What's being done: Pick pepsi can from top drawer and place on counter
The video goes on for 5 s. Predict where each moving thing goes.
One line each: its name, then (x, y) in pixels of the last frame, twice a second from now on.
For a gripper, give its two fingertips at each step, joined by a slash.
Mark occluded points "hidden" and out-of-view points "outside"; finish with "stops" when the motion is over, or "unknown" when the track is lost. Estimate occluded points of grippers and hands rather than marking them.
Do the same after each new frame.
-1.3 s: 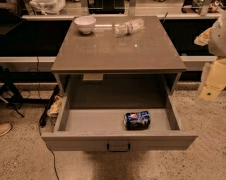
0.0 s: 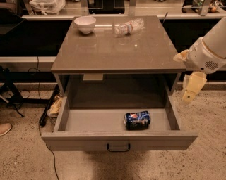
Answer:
blue pepsi can: (137, 120) (137, 120) (137, 120) (137, 120) (137, 120) (137, 120) (137, 120) (137, 120) (133, 115) (138, 113) (143, 109)
robot gripper with yellow fingers: (183, 104)/(174, 59) (175, 107)/(166, 65) (164, 112)/(154, 73) (158, 114)/(148, 79) (153, 118)/(142, 84) (147, 123)/(138, 88) (143, 127)/(135, 93) (141, 130)/(134, 99) (136, 123)/(135, 108) (141, 121)/(140, 105) (146, 117)/(145, 101)

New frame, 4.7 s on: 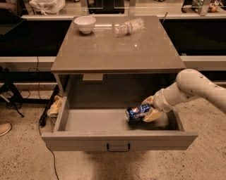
blue pepsi can: (139, 113) (144, 107) (150, 102) (156, 92) (163, 74) (163, 64) (158, 53) (150, 44) (143, 40) (136, 40) (131, 41)
robot gripper with yellow fingers: (143, 120)/(141, 105) (148, 115)/(147, 99) (154, 110)/(152, 94) (160, 101)/(159, 84) (166, 84)/(168, 65) (165, 76)/(168, 56) (159, 64)/(163, 46) (151, 55)/(156, 38) (143, 51)/(149, 36) (137, 50)/(143, 36) (133, 50)/(138, 37)

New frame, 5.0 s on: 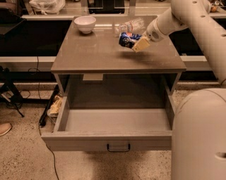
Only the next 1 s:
blue pepsi can: (131, 41) (130, 43) (130, 49)
robot gripper with yellow fingers: (133, 50)/(138, 37) (131, 52)/(137, 36) (129, 57)/(138, 31)

